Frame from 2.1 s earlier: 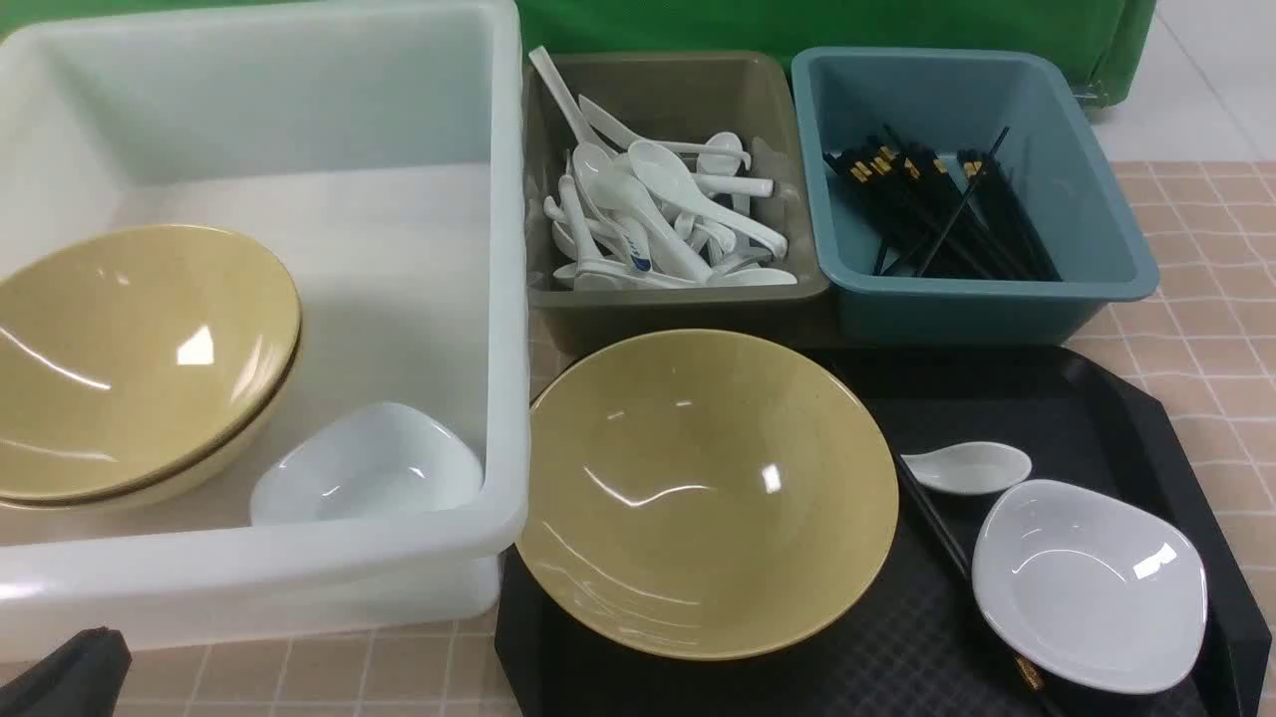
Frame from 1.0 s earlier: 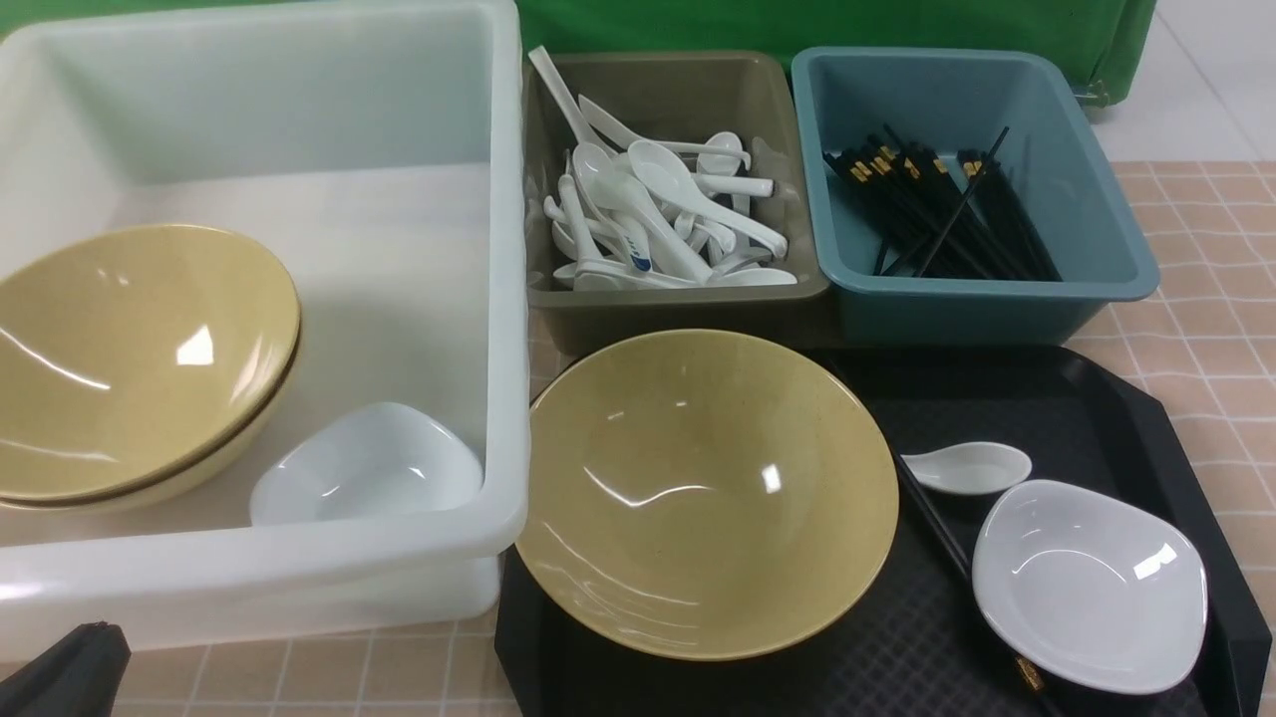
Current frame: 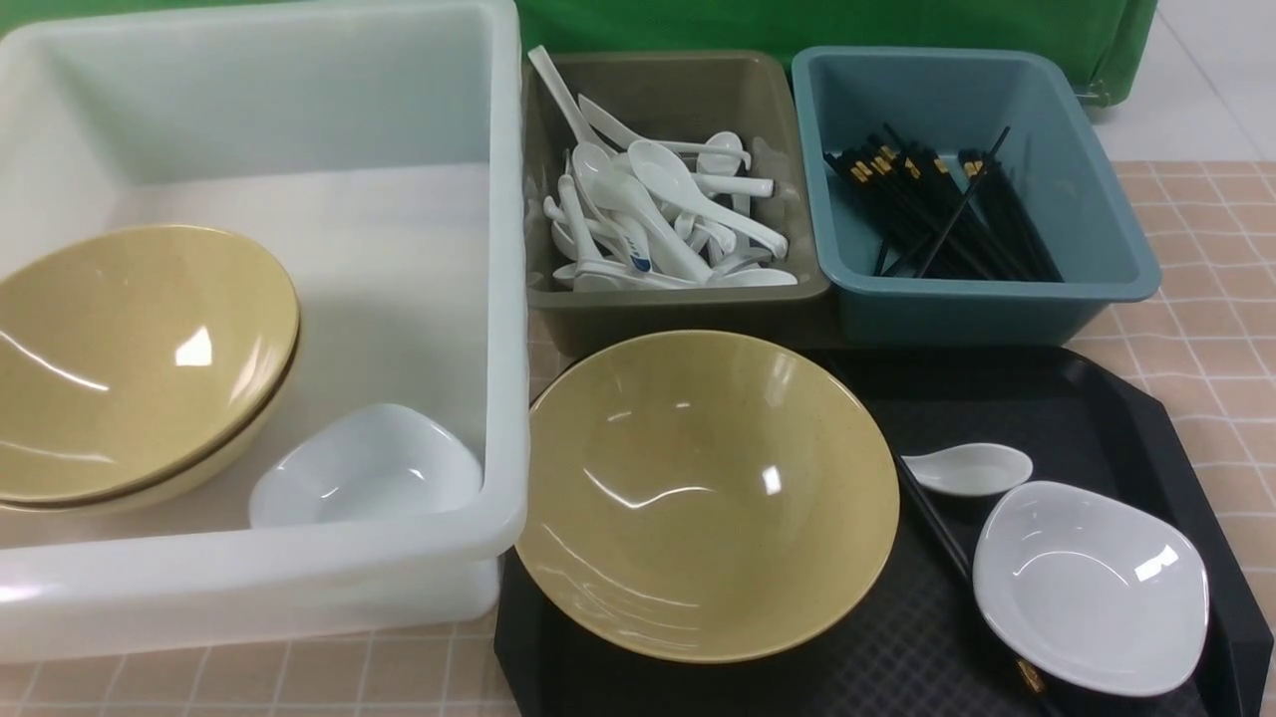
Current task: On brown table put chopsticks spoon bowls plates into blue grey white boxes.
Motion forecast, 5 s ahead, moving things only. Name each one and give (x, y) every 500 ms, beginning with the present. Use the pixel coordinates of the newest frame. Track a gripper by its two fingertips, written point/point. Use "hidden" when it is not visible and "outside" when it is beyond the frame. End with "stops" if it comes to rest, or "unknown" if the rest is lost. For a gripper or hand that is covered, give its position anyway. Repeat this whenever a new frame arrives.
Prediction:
large yellow bowl: (706, 494) (706, 494) (706, 494) (719, 497) (772, 508) (782, 504) (832, 485) (720, 359) (285, 123) (159, 281) (110, 323)
robot's left gripper: outside outside (558, 250)/(559, 251) (734, 449)/(735, 450) (942, 526)/(942, 527) (700, 306)/(741, 339) (700, 409)/(730, 430) (706, 187)/(708, 187) outside outside outside
robot's right gripper: outside outside (1195, 549)/(1200, 546) (1196, 531)/(1202, 529) (1200, 523)/(1206, 520) (1199, 523)/(1207, 519) (1196, 523)/(1204, 519) (1195, 523)/(1203, 520) (1168, 536)/(1177, 531) stops

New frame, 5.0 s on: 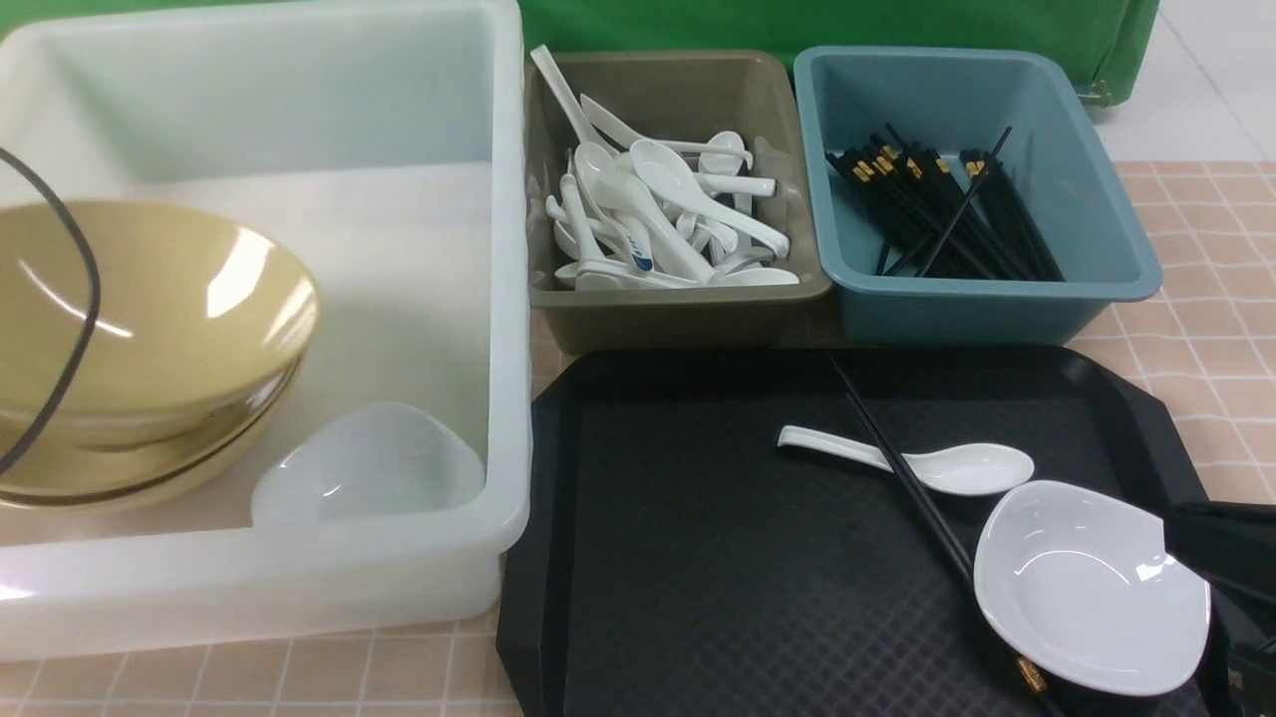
large yellow bowl: (110, 323) (105, 349) stops
pair of black chopsticks: (945, 538) (945, 538) (945, 538) (945, 538) (945, 538) (901, 566) (885, 498) (965, 139) (968, 169) (933, 207) (931, 207)
small white dish: (1091, 586) (1091, 586) (1091, 586) (1091, 586) (1091, 586) (1091, 586) (1091, 582) (1087, 582) (1087, 582) (1085, 574) (1062, 552)
robot's left gripper: outside outside outside (90, 413)/(91, 413) (48, 376)/(49, 376) (44, 370)/(45, 370) (44, 370)/(45, 370) (45, 371)/(46, 371) (54, 382)/(54, 383) (47, 369)/(47, 369) (48, 370)/(48, 370)
robot's right gripper: (1168, 534)/(1181, 527) (1134, 555)/(1148, 545) (1107, 608)/(1132, 593) (1011, 511)/(1057, 485) (924, 522)/(964, 486) (890, 563)/(903, 549) (873, 520)/(886, 504) (928, 14)/outside (926, 122)/(971, 105) (1012, 384)/(1057, 342) (1042, 534)/(1080, 500)

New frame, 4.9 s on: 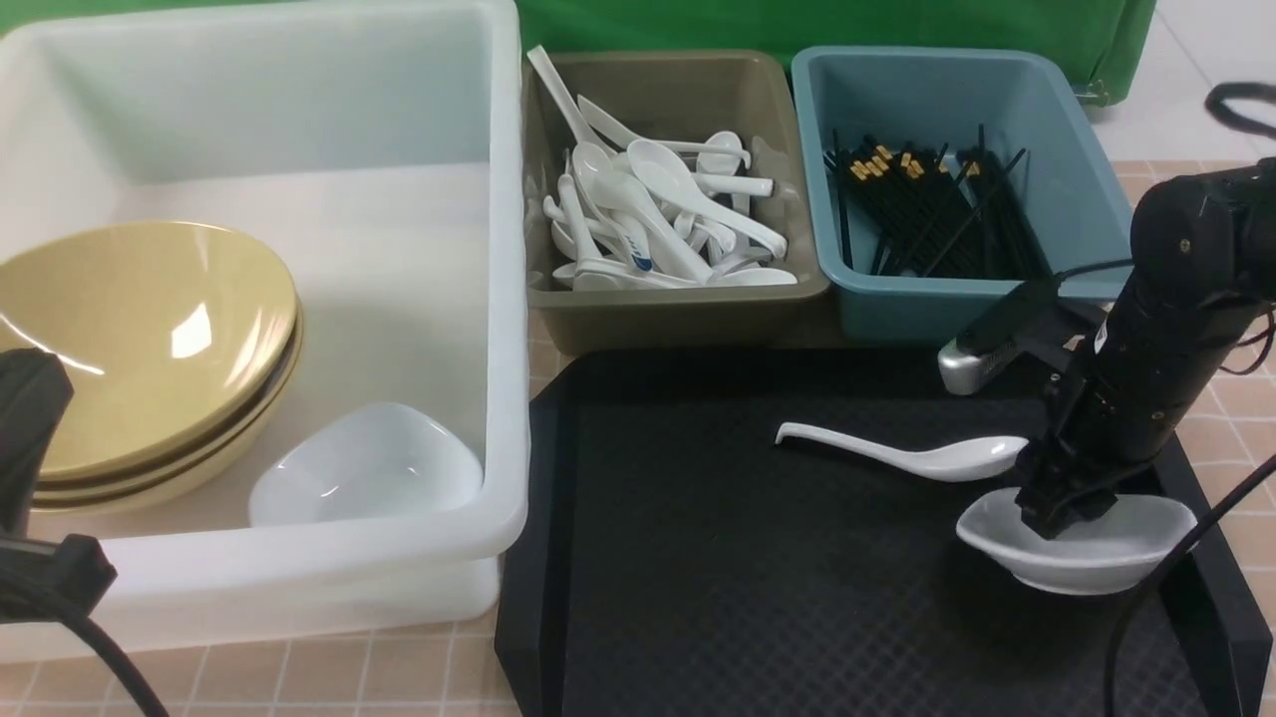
small white dish: (1077, 542) (1005, 594) (1005, 601) (961, 605) (740, 376) (367, 430) (371, 466) stops
white soup spoon: (911, 454) (911, 452) (911, 452) (911, 452) (911, 456) (911, 456) (911, 456) (923, 442) (906, 448) (886, 455) (876, 470)
robot's left gripper: (48, 371)/(48, 371) (47, 369)/(47, 369) (47, 369)/(47, 369) outside outside outside outside stops
robot's right gripper: (1041, 526)/(1081, 485) (1086, 514)/(1090, 511) (1046, 505)/(1089, 491) (1023, 591)/(1041, 587) (702, 195)/(710, 189) (410, 367)/(421, 351) (792, 222)/(832, 176) (956, 490)/(997, 459) (934, 475)/(938, 472) (955, 428)/(971, 415) (923, 456)/(989, 439)

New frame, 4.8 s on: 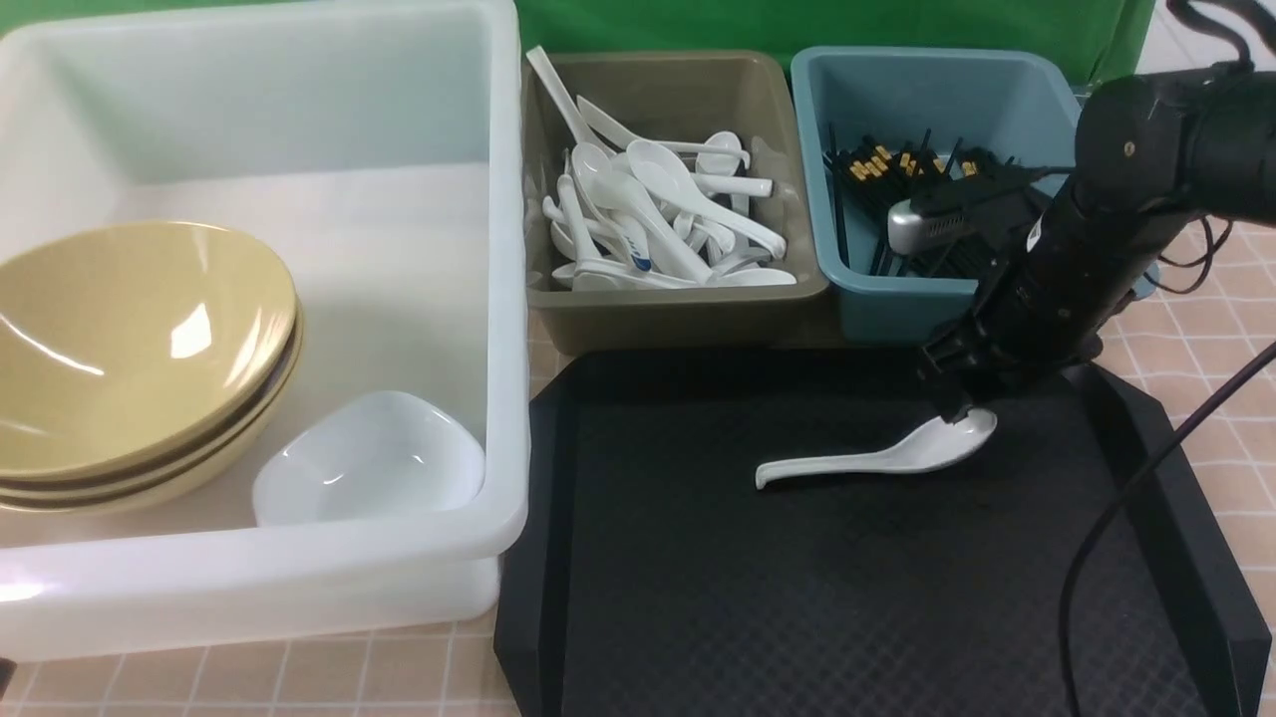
white soup spoon: (885, 452) (863, 496) (688, 153) (700, 213) stops
robot's right gripper: (942, 407)/(1002, 384) (920, 468)/(953, 460) (772, 139)/(788, 139) (790, 77)/(839, 65) outside outside outside outside outside stops

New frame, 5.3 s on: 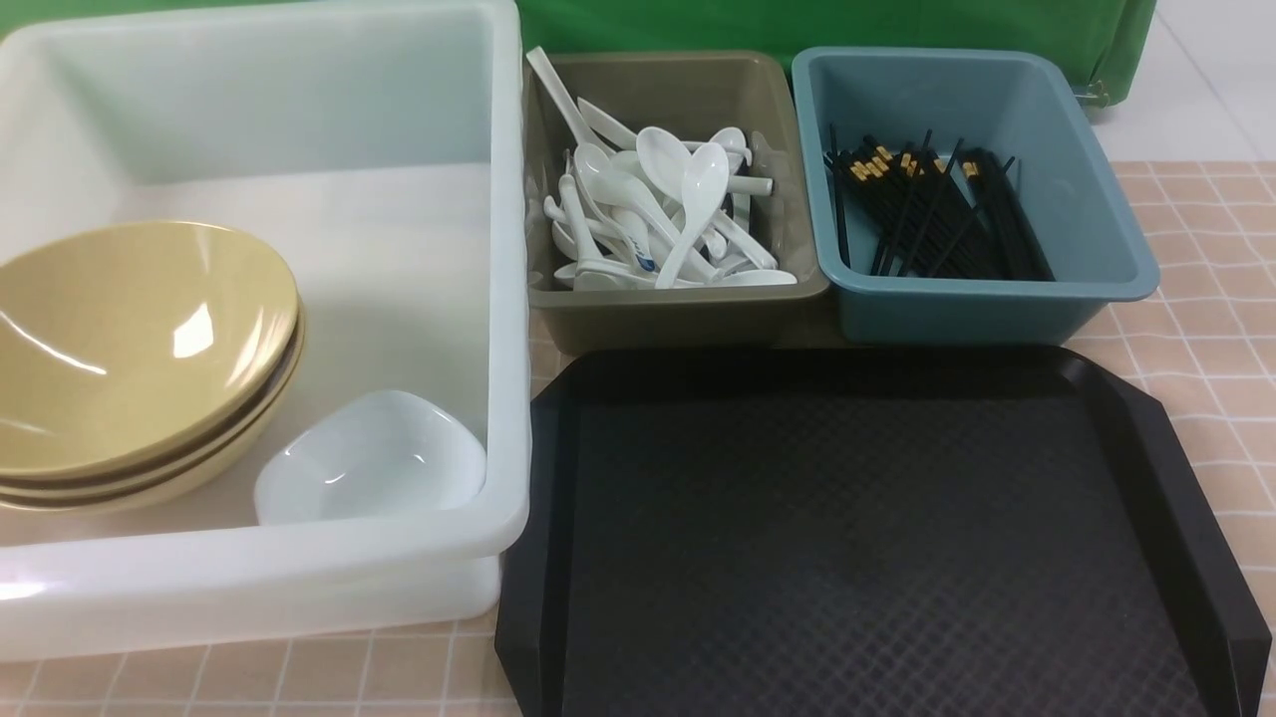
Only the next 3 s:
robot's left gripper: outside outside (78, 641)/(78, 641) stops

